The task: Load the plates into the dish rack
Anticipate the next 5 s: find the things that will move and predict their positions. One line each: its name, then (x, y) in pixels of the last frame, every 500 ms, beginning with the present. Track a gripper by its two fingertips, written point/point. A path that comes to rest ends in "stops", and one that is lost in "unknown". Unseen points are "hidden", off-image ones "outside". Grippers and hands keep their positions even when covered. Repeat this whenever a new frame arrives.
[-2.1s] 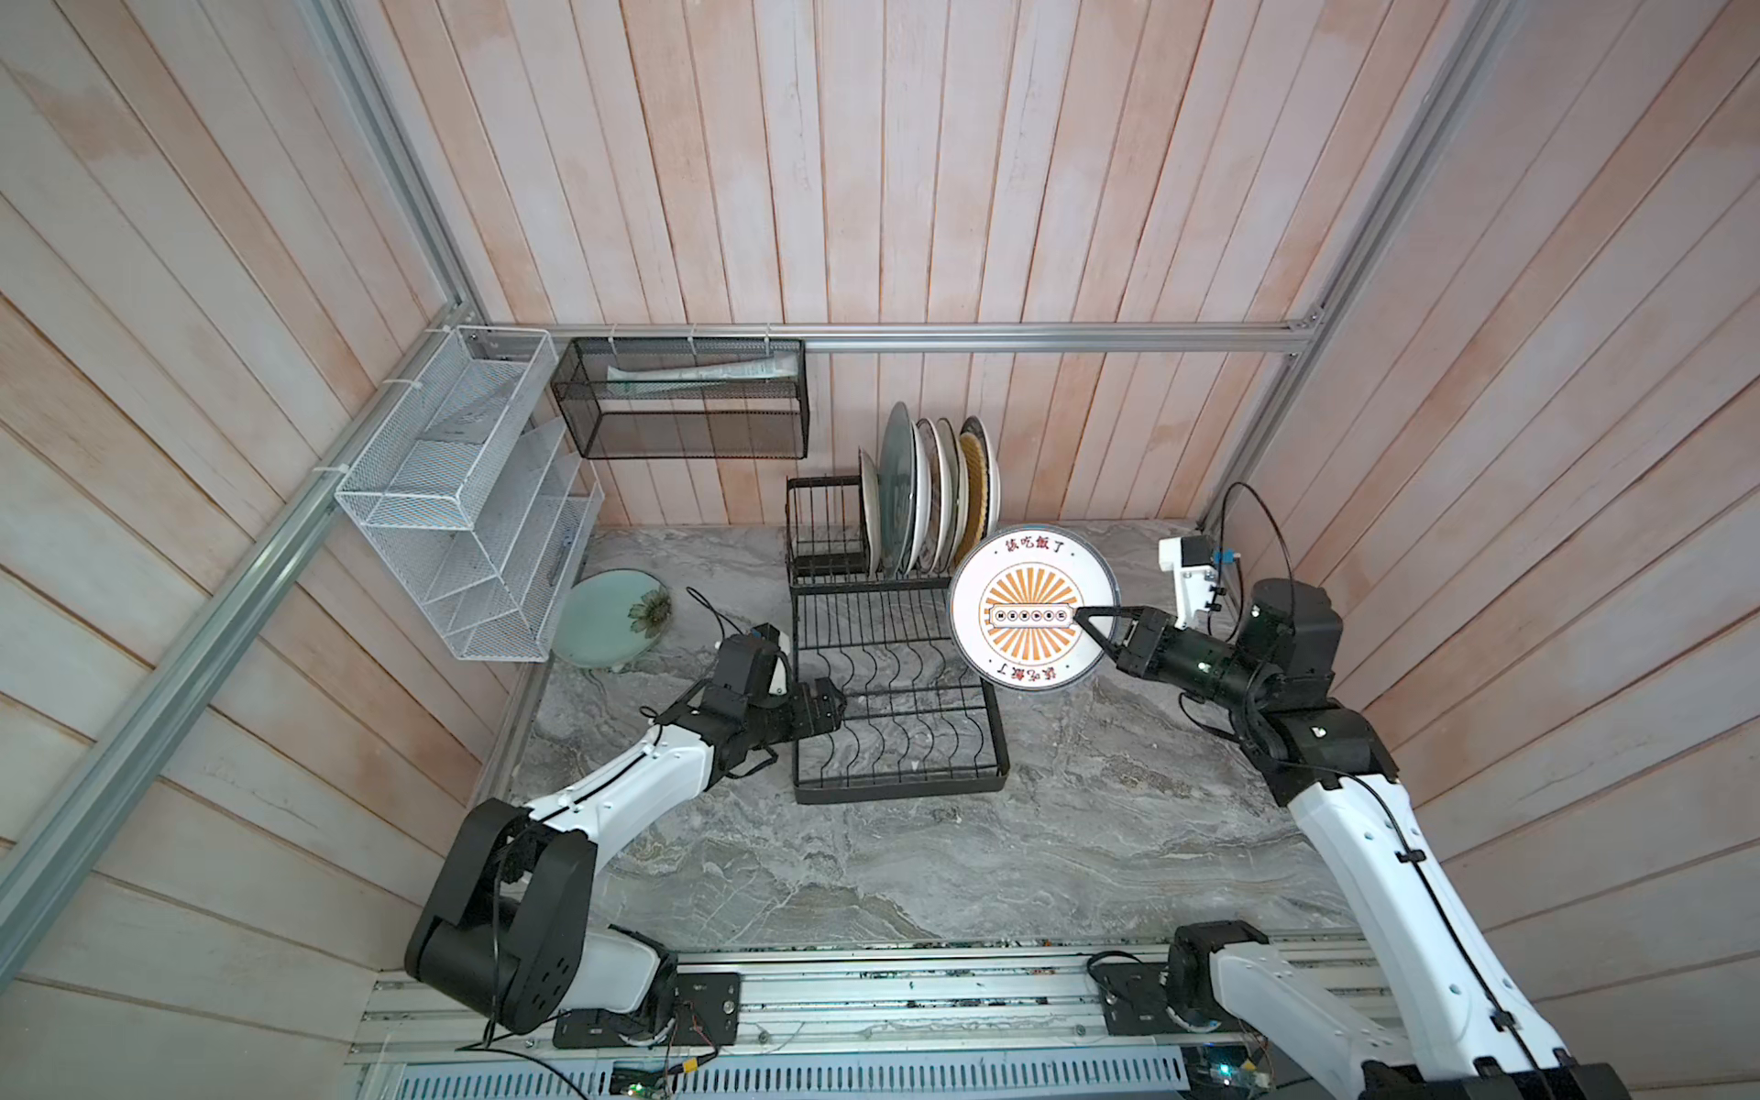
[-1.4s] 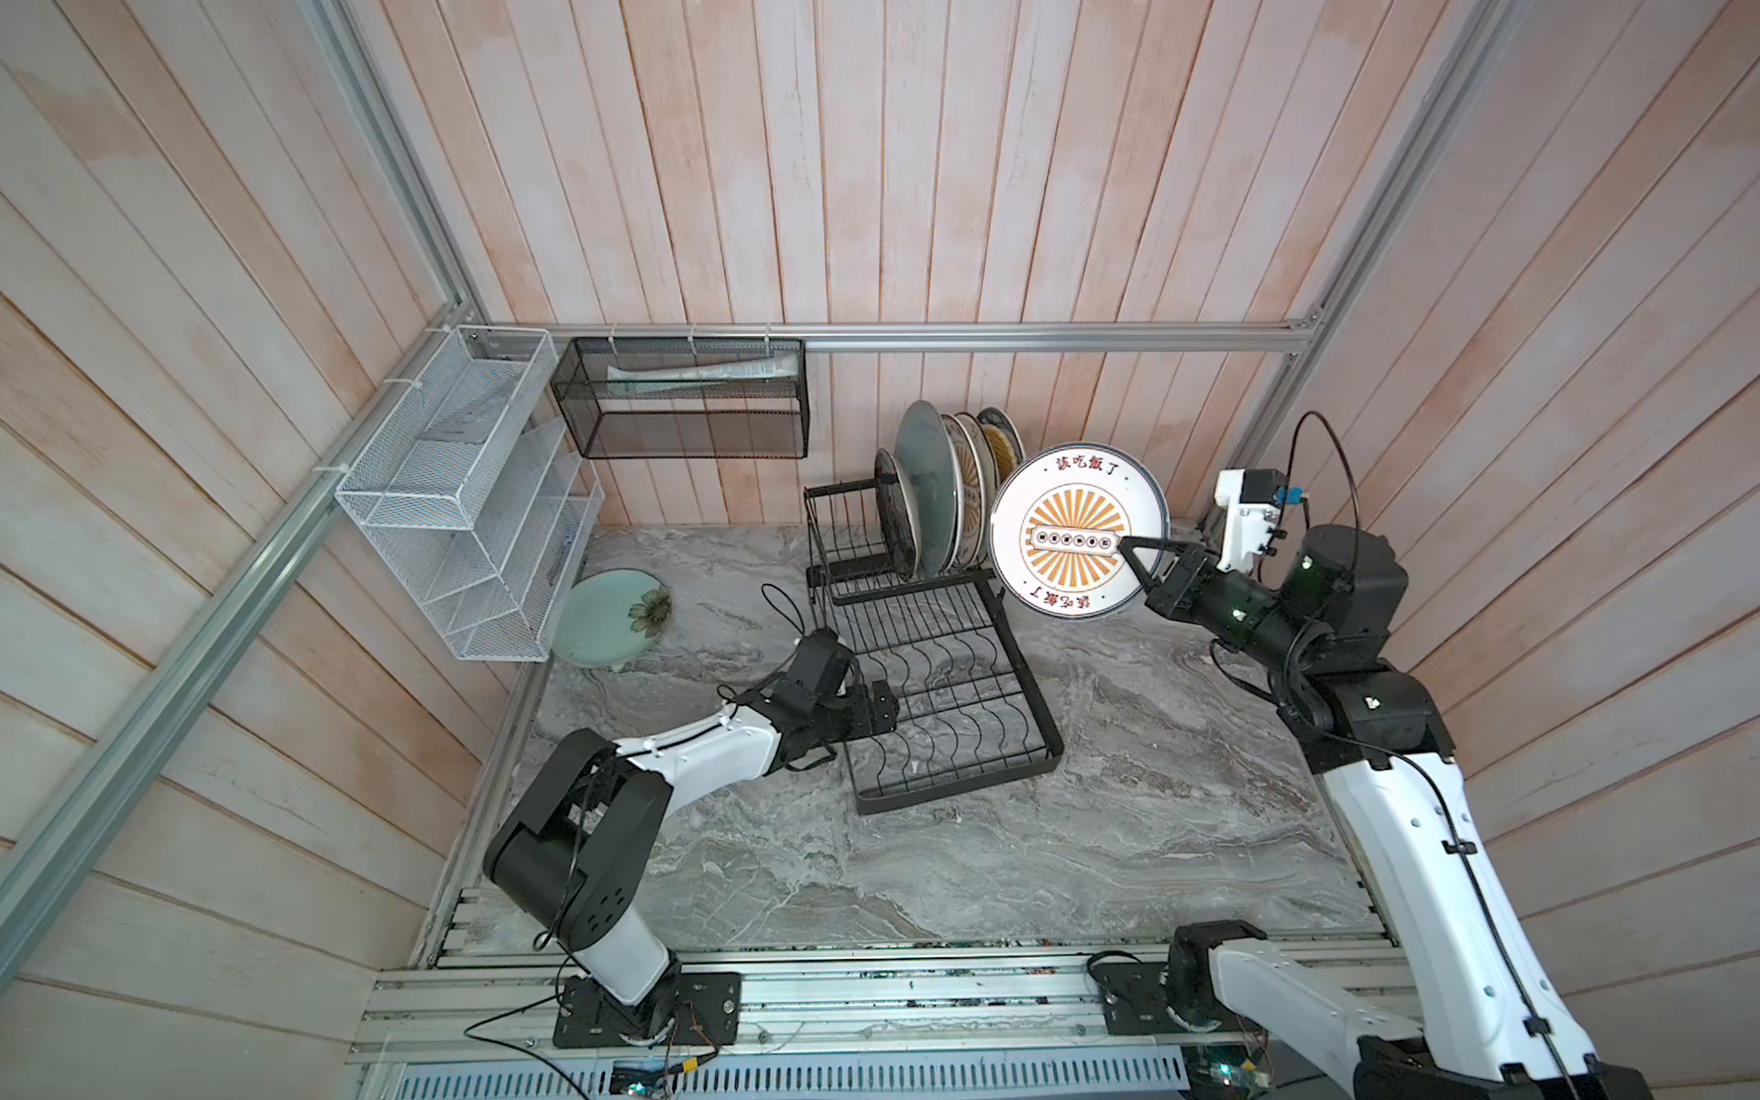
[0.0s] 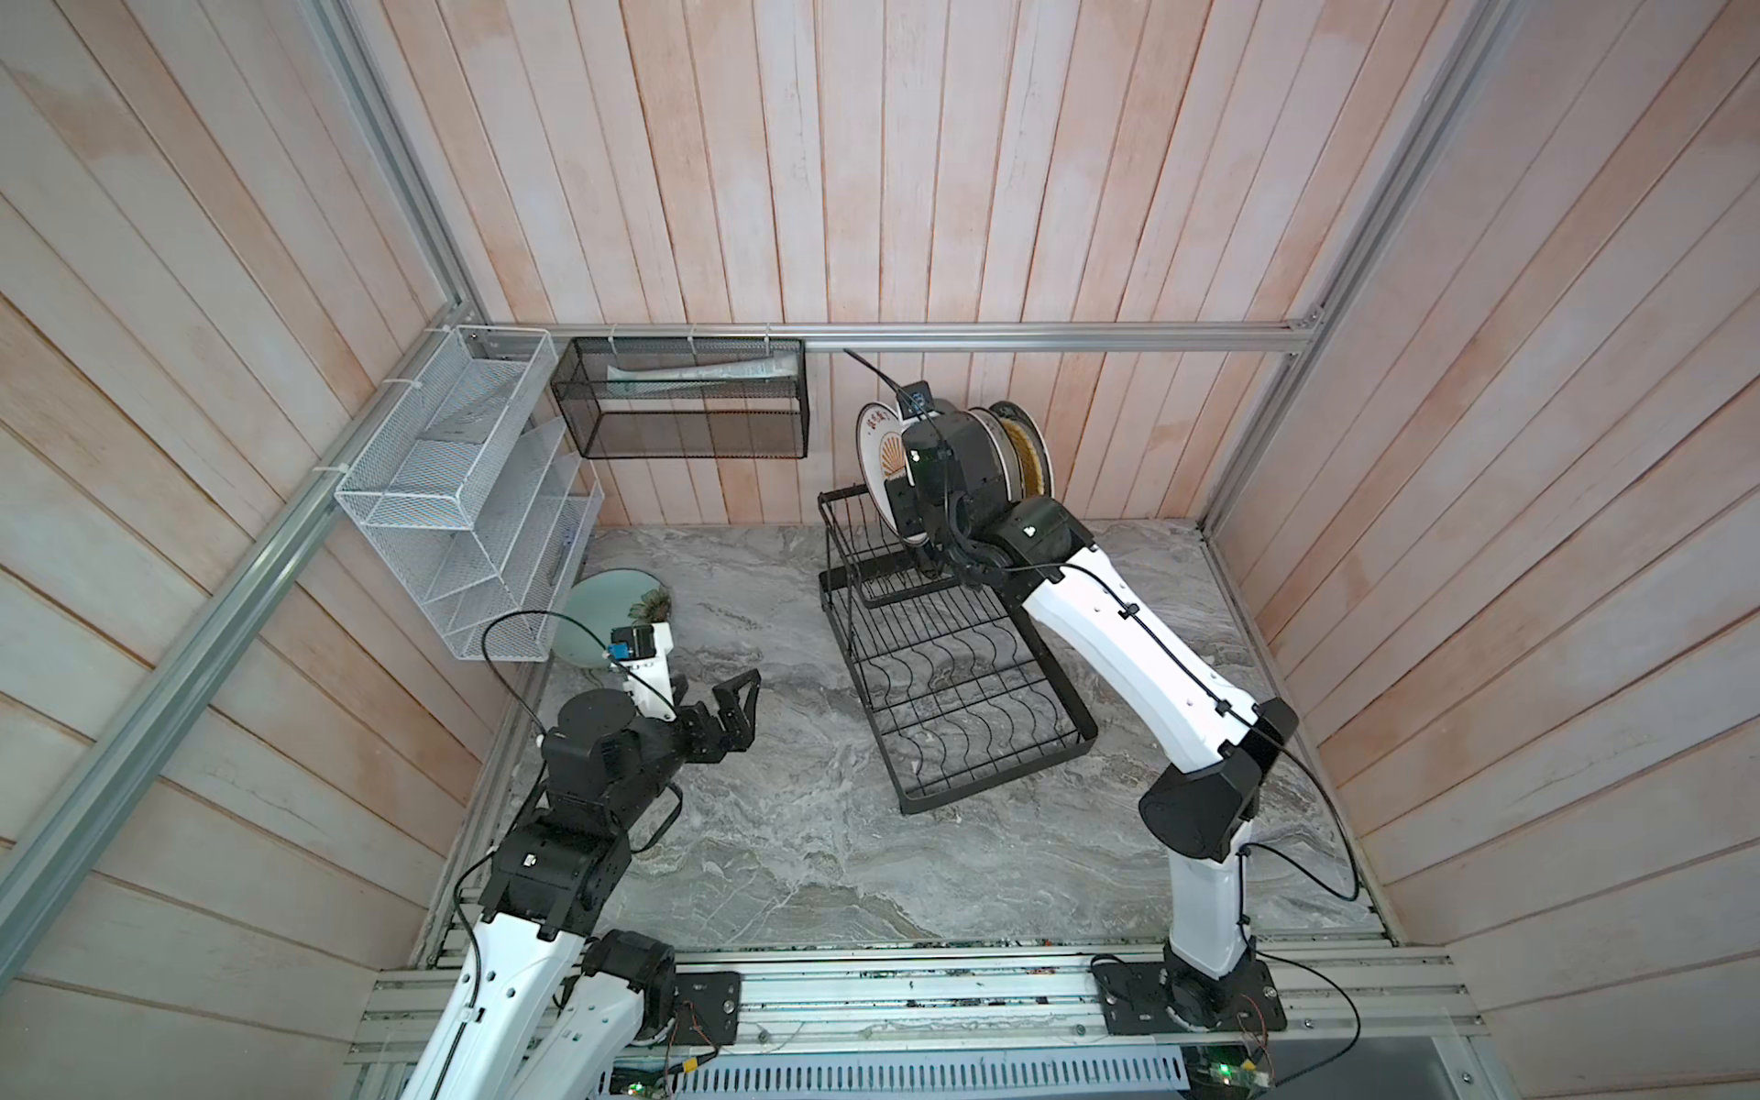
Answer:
white plate with orange sunburst: (885, 473) hidden hidden hidden hidden (905, 506) hidden hidden hidden hidden (894, 509)
robot's right gripper: (920, 472)/(922, 471) (921, 478)/(924, 477) (909, 489)/(911, 488) (908, 493)/(911, 492) (900, 485)/(902, 484) (883, 502)/(885, 501) (884, 498)/(886, 497) (906, 498)/(909, 497) (909, 509)/(912, 508) (901, 512)/(923, 505) (887, 505)/(920, 494)

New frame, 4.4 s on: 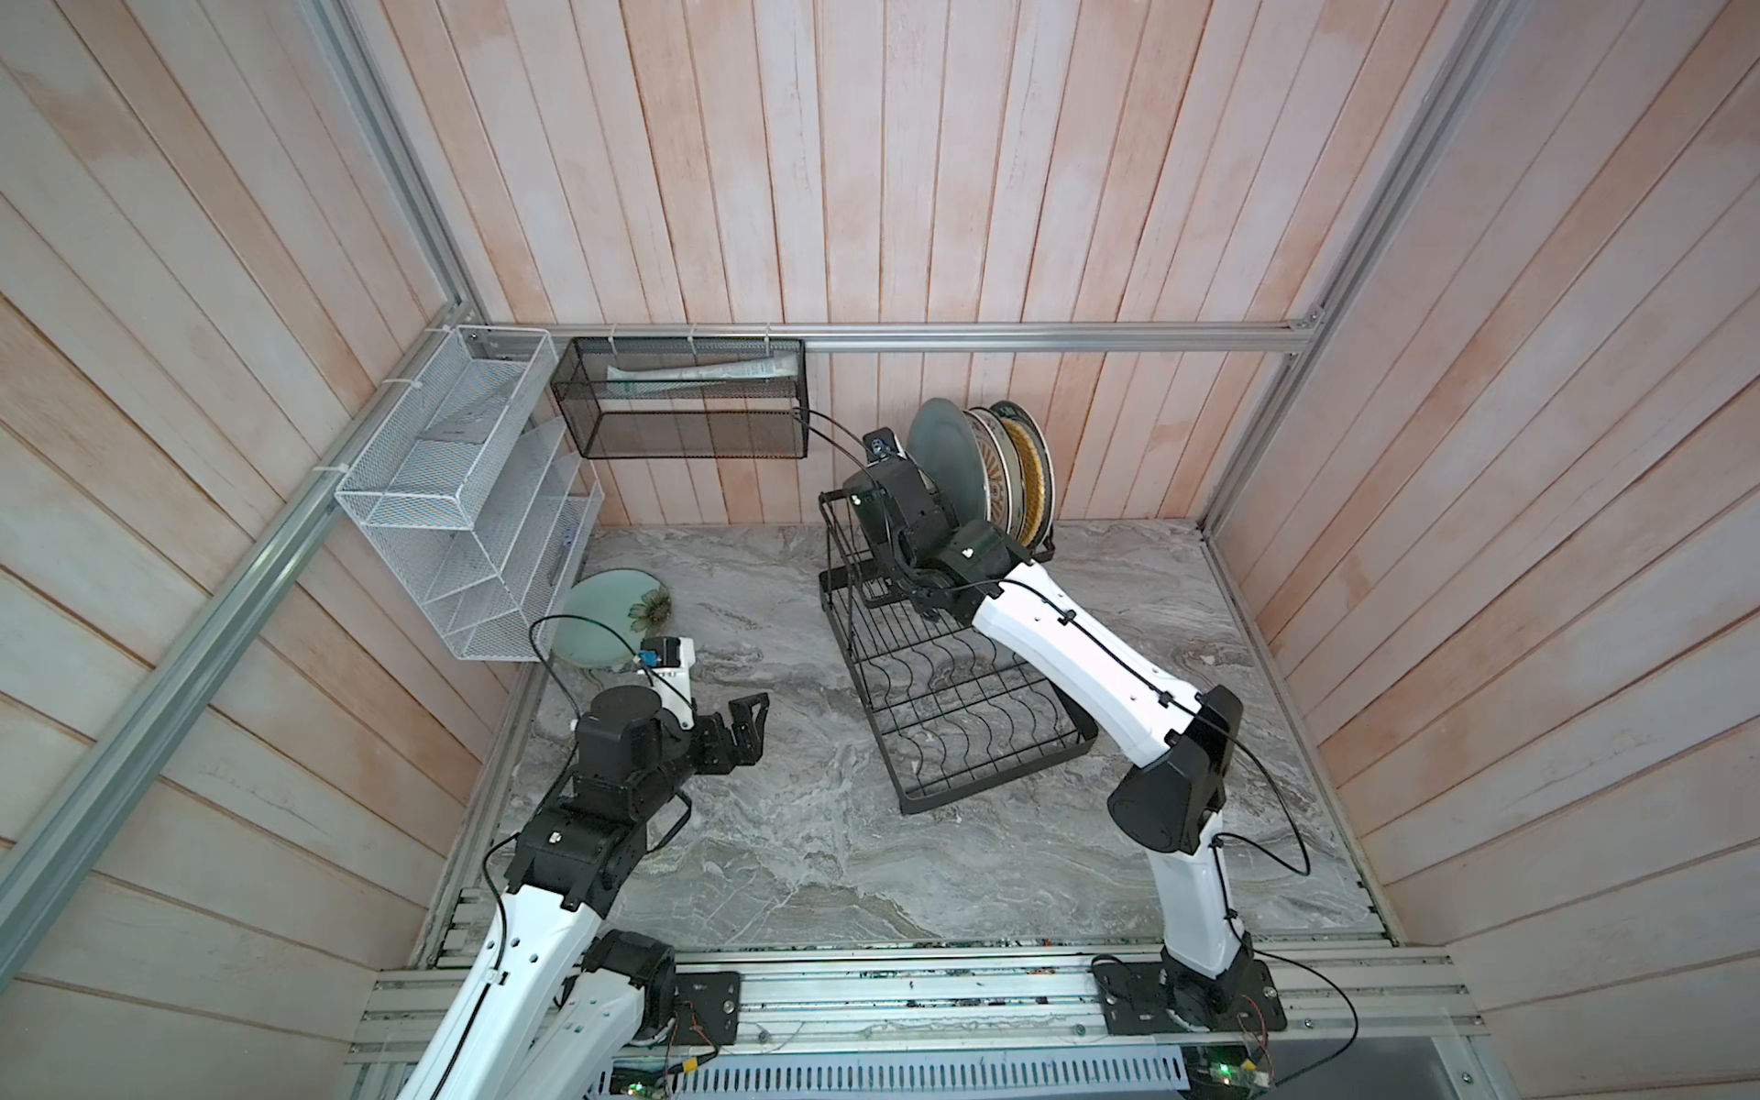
mint green flower plate: (611, 619) (611, 619) (611, 619) (611, 619) (611, 619) (610, 619) (609, 615) (645, 637) (696, 659) (772, 688) (870, 720)
robot's left gripper: (697, 702)/(766, 700) (698, 704)/(766, 699) (674, 713)/(722, 674) (640, 737)/(648, 683) (623, 685)/(622, 649) (616, 670)/(612, 647) (601, 657)/(600, 656) (628, 683)/(627, 680) (686, 723)/(685, 719) (728, 730)/(729, 728) (823, 747)/(824, 745)
robot's right gripper: (907, 511)/(920, 506) (890, 507)/(922, 496) (876, 480)/(934, 463) (908, 548)/(981, 517) (966, 605)/(1036, 571) (988, 607)/(1058, 579) (1000, 615)/(1069, 591) (996, 623)/(1064, 600) (982, 621)/(1040, 609) (957, 643)/(1005, 638) (938, 676)/(979, 676)

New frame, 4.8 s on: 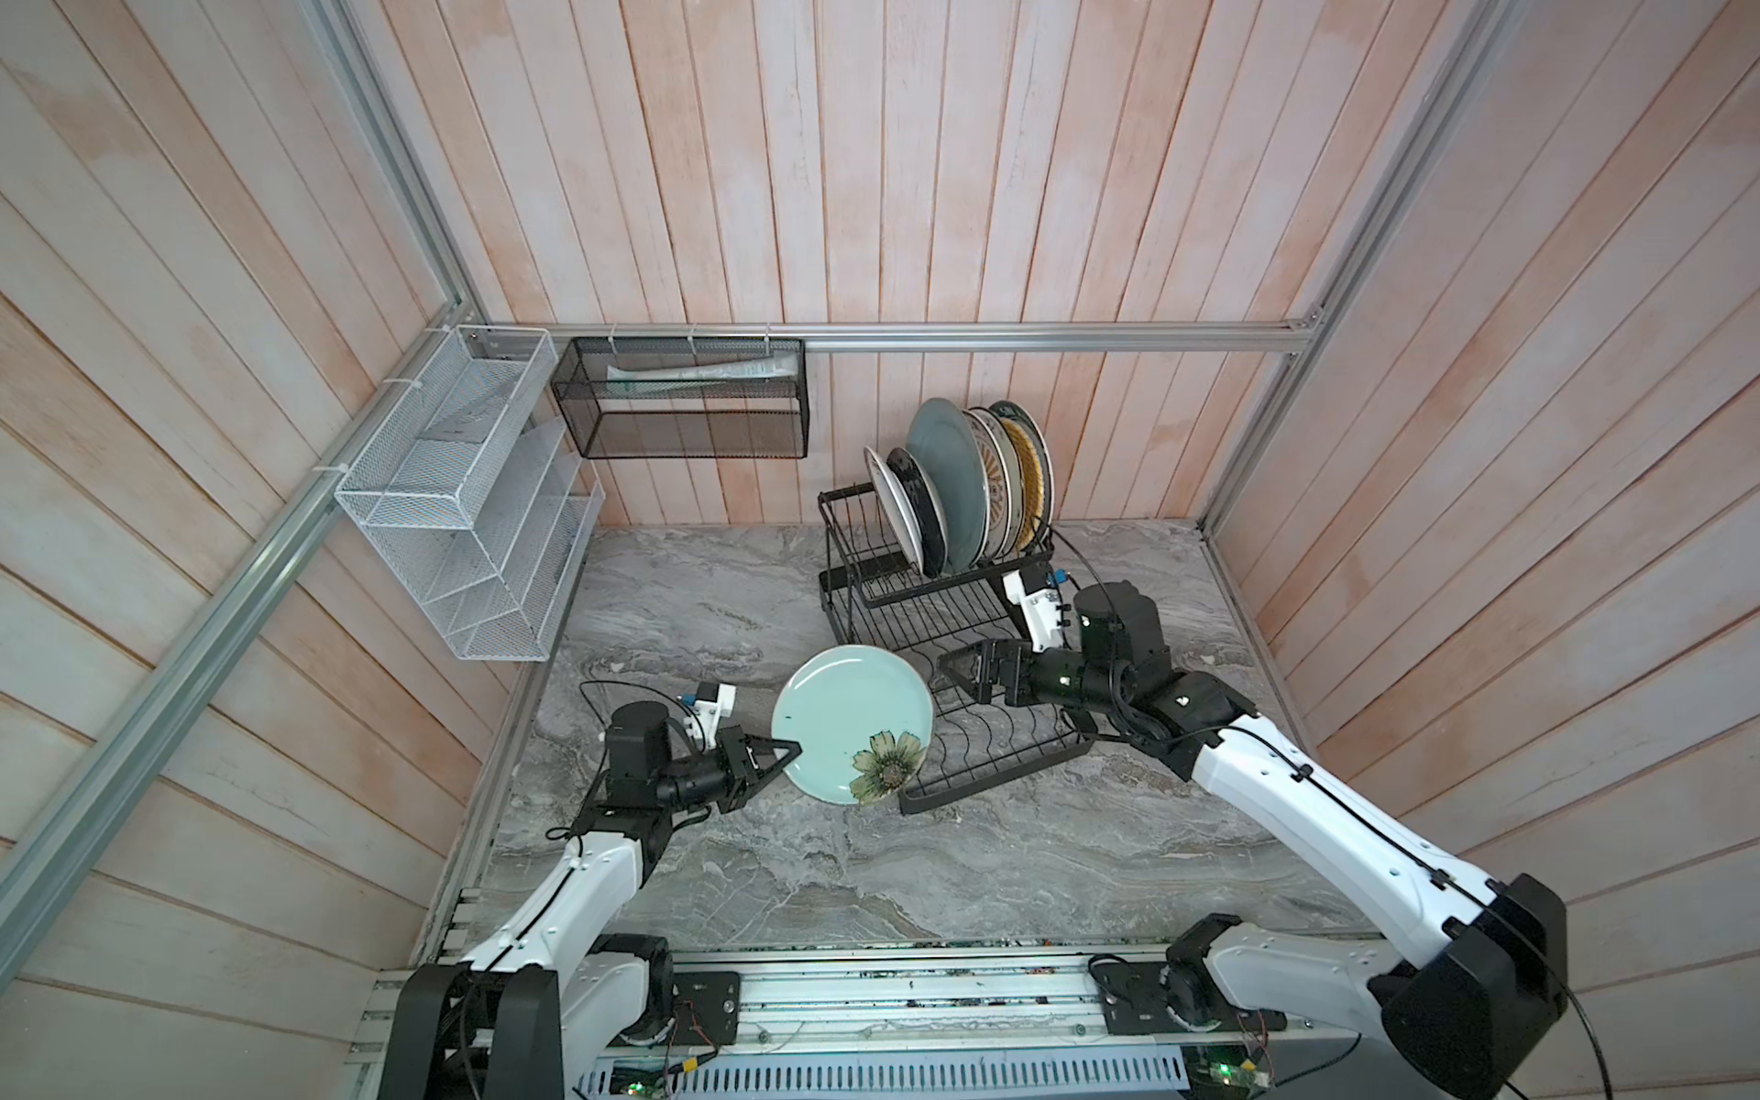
mint green flower plate: (853, 723) (905, 715) (910, 714) (899, 666) (874, 528) (857, 445) (847, 465) hidden hidden hidden hidden
robot's left gripper: (798, 750)/(799, 748) (847, 734)/(848, 732) (852, 727)/(853, 726) (809, 704)/(829, 681) (727, 675)/(761, 662) (716, 698)/(761, 685) stops
robot's right gripper: (942, 664)/(984, 661) (938, 686)/(960, 687) (953, 689)/(957, 690) (952, 669)/(955, 669) (915, 492)/(921, 491) (876, 437)/(884, 435) (880, 449)/(888, 446) (878, 459)/(886, 456) (871, 471)/(878, 467) (866, 475)/(873, 472) (882, 467)/(889, 464)

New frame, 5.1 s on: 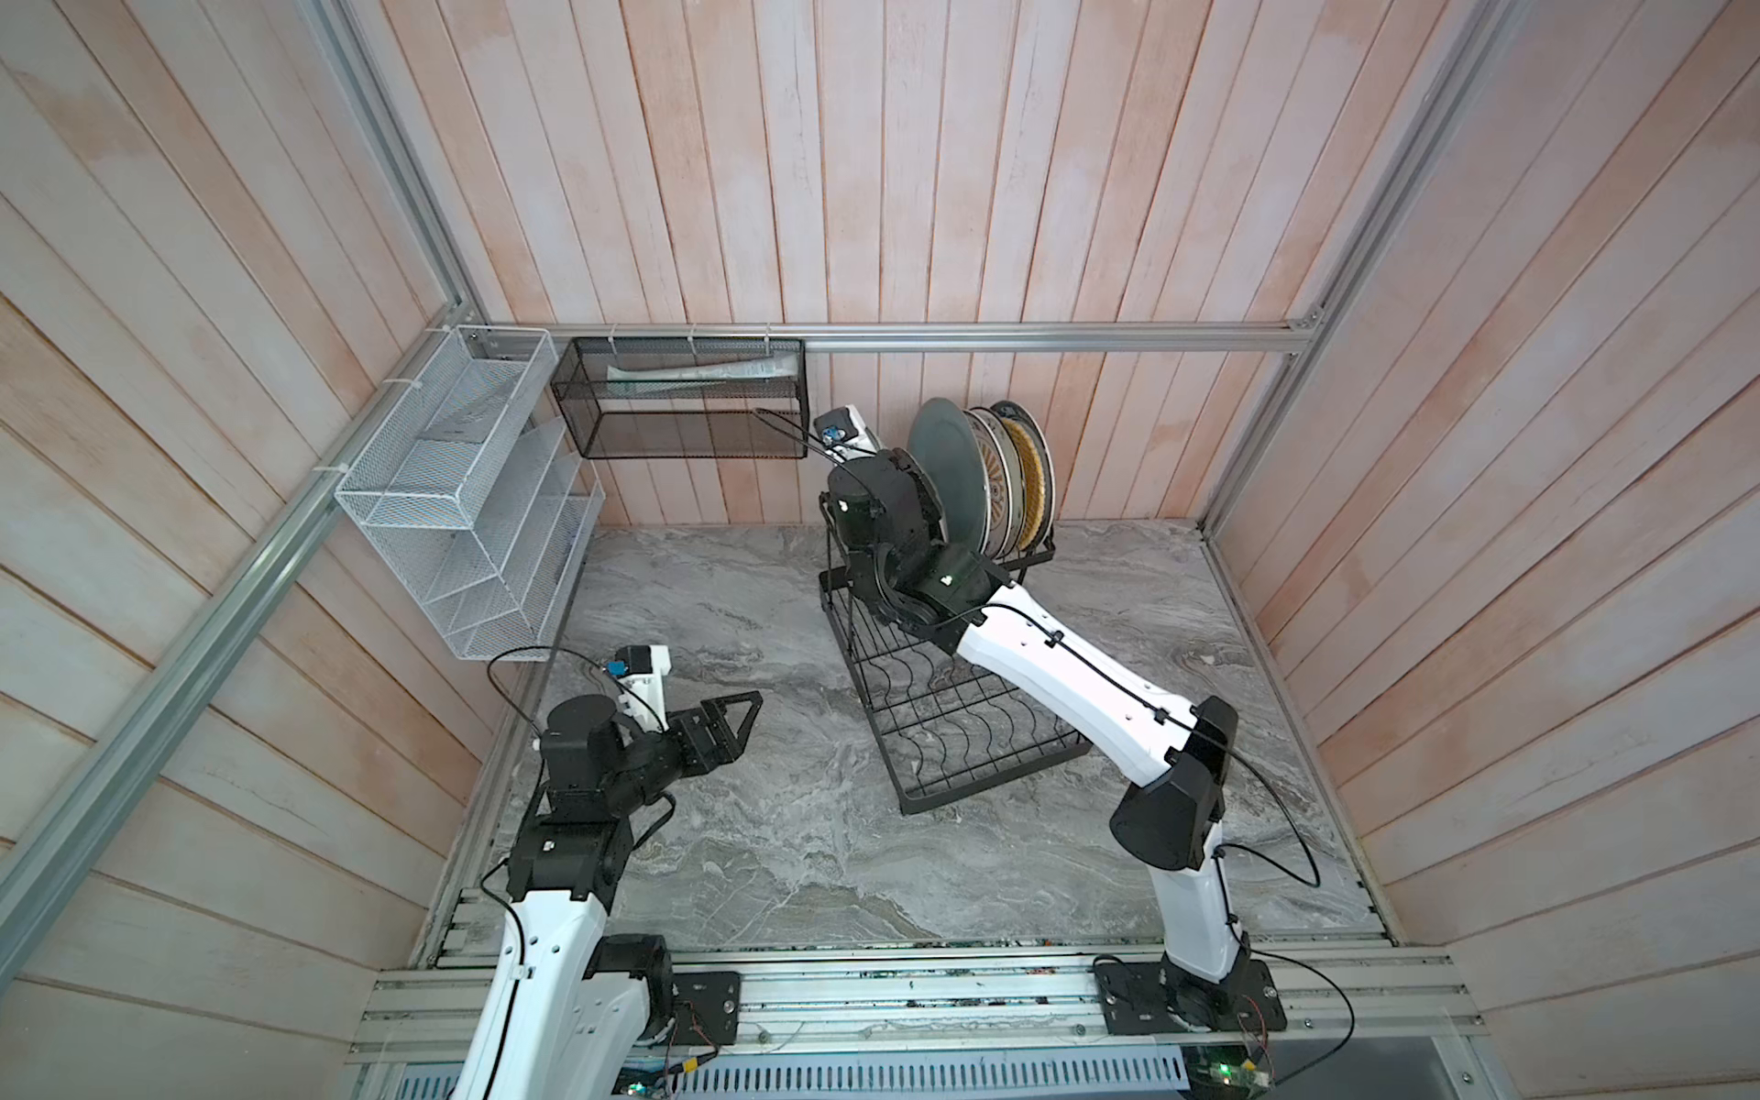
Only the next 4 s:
robot's left gripper: (710, 711)/(759, 698) (710, 711)/(759, 698) (710, 710)/(759, 698) (710, 709)/(759, 697) (710, 709)/(759, 697) (777, 723)/(831, 716) (711, 683)/(775, 659) (593, 696)/(658, 661) (609, 678)/(675, 655)
robot's right gripper: (888, 465)/(894, 463) (894, 466)/(898, 464) (898, 464)/(906, 462) (885, 469)/(895, 466) (865, 470)/(892, 460) (1020, 467)/(1095, 463) (1170, 606)/(1237, 637) (1159, 659)/(1224, 680) (1145, 665)/(1209, 680)

